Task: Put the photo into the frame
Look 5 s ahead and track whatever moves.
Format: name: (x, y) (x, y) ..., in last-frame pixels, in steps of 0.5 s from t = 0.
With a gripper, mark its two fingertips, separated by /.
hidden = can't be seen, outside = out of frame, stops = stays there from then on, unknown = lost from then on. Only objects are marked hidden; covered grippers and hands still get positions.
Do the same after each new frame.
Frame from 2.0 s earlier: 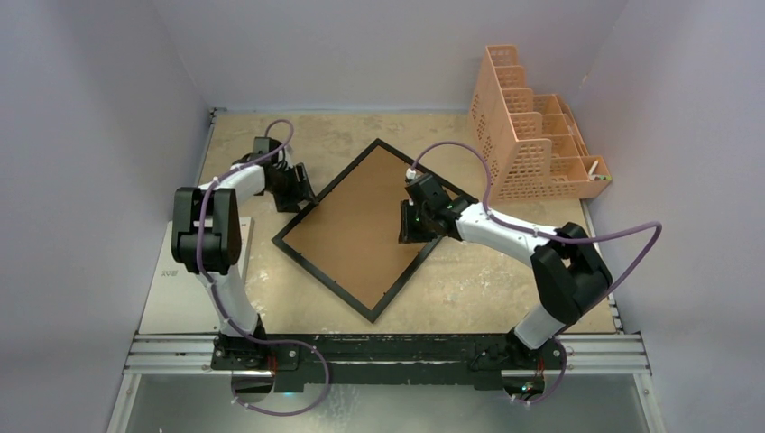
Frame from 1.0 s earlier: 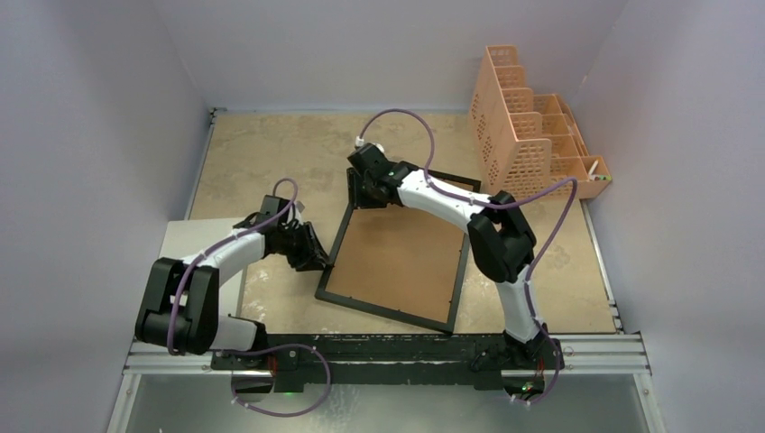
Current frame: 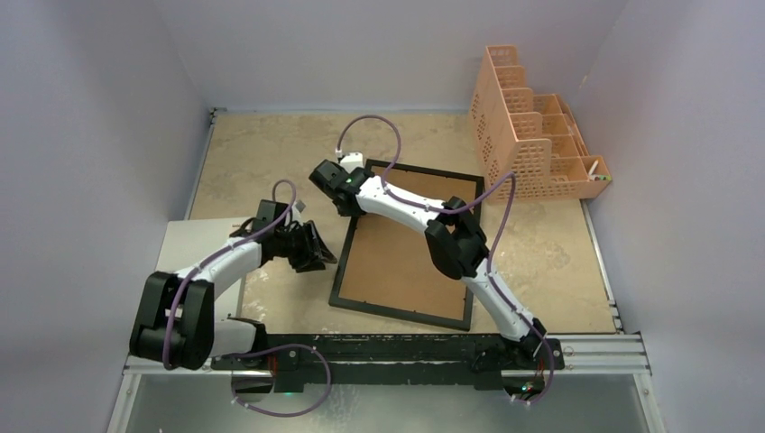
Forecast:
black picture frame with sunflower photo: (412, 240) (419, 246) (426, 251) stops
robot's left gripper: (325, 265)/(335, 259) (323, 260)/(334, 253) (324, 262)/(336, 254) (334, 261)/(348, 251) (350, 262)/(363, 252) (342, 266)/(357, 256) (343, 265)/(358, 255) (352, 265)/(364, 255) (358, 266)/(368, 256) (359, 267)/(368, 258) (340, 266)/(349, 259)
robot's right gripper: (357, 209)/(362, 209) (366, 231)/(373, 230) (367, 232)/(371, 232) (366, 232)/(369, 232) (362, 224)/(362, 224) (365, 232)/(374, 232) (365, 236)/(370, 236) (365, 235)/(369, 235) (364, 236)/(368, 236) (362, 229)/(362, 229) (363, 250)/(373, 250)

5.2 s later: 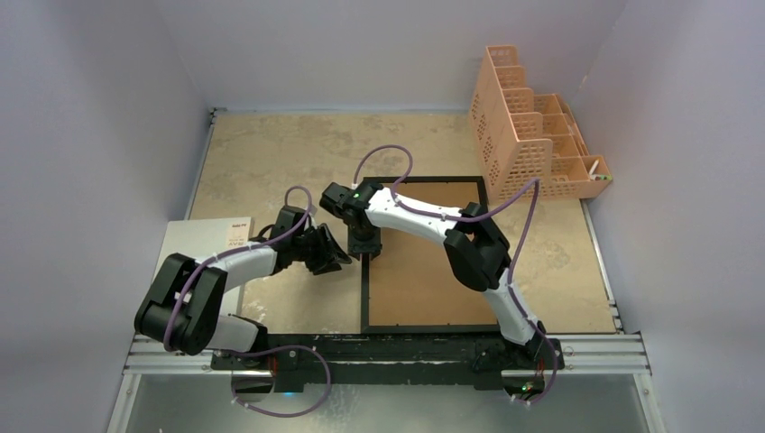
black picture frame with sunflower photo: (428, 252) (428, 252) (428, 252) (428, 252) (426, 252) (423, 251) (419, 246) (413, 231) (398, 213) (366, 192) (331, 174)
robot's left gripper: (339, 266)/(349, 260) (338, 267)/(348, 261) (339, 268)/(350, 260) (343, 276)/(353, 268) (352, 279)/(363, 269) (356, 280)/(367, 270) (362, 278)/(367, 271) (364, 267)/(368, 262) (344, 209)/(350, 205) (318, 176)/(327, 174) (292, 161)/(304, 159)
robot's right gripper: (362, 256)/(372, 256) (363, 260)/(369, 260) (363, 261)/(369, 261) (366, 259)/(366, 259) (365, 259)/(365, 259) (362, 256)/(362, 256) (357, 254)/(357, 254) (355, 232)/(369, 234) (385, 169)/(412, 180) (407, 158)/(432, 168) (401, 157)/(425, 165)

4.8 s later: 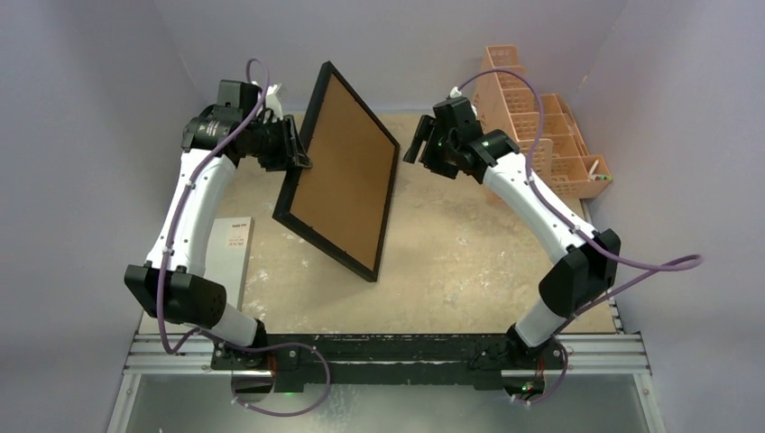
black picture frame with sunflower photo: (344, 177) (304, 169) (319, 169) (323, 170) (334, 177) (350, 191) (359, 201) (359, 219) (356, 225) stops
robot's left gripper: (299, 165)/(310, 163) (280, 151)/(292, 150) (304, 153)/(316, 154) (311, 154)/(323, 155) (336, 164)/(348, 166) (361, 171)/(373, 175) (333, 169)/(351, 165) (292, 204)/(313, 194) (300, 162)/(319, 155) (311, 145)/(329, 140) (318, 143)/(335, 139)
robot's right gripper: (407, 158)/(431, 167) (391, 160)/(415, 167) (365, 132)/(390, 144) (339, 104)/(362, 118) (338, 118)/(359, 131) (379, 152)/(389, 158) (403, 178)/(408, 181) (408, 203)/(416, 206) (411, 202)/(422, 204) (371, 243)/(382, 237) (337, 322)/(343, 311)

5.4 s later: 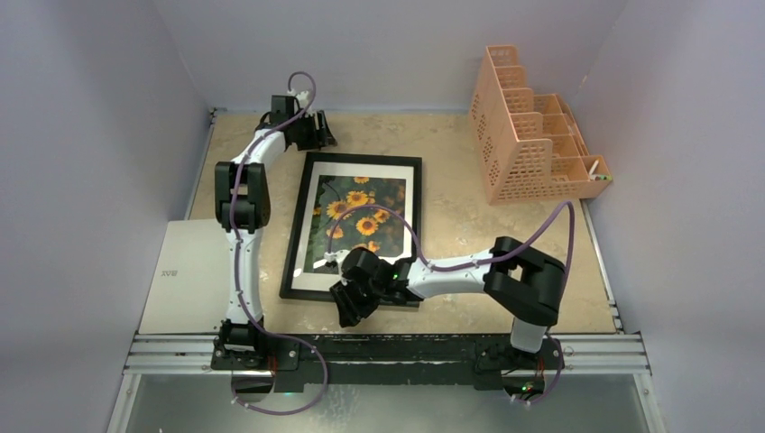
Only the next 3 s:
black picture frame with sunflower photo: (355, 227) (368, 213) (367, 211) (376, 211) stops
robot's left gripper: (321, 147)/(336, 144) (308, 155)/(324, 153) (288, 177)/(303, 173) (282, 215)/(294, 209) (281, 243)/(293, 235) (267, 239)/(281, 231) (236, 204)/(264, 189)
robot's right gripper: (342, 323)/(351, 315) (383, 289)/(395, 287) (408, 259)/(425, 262) (442, 224)/(454, 228) (444, 208)/(456, 211) (453, 189)/(470, 196) (510, 174)/(541, 195)

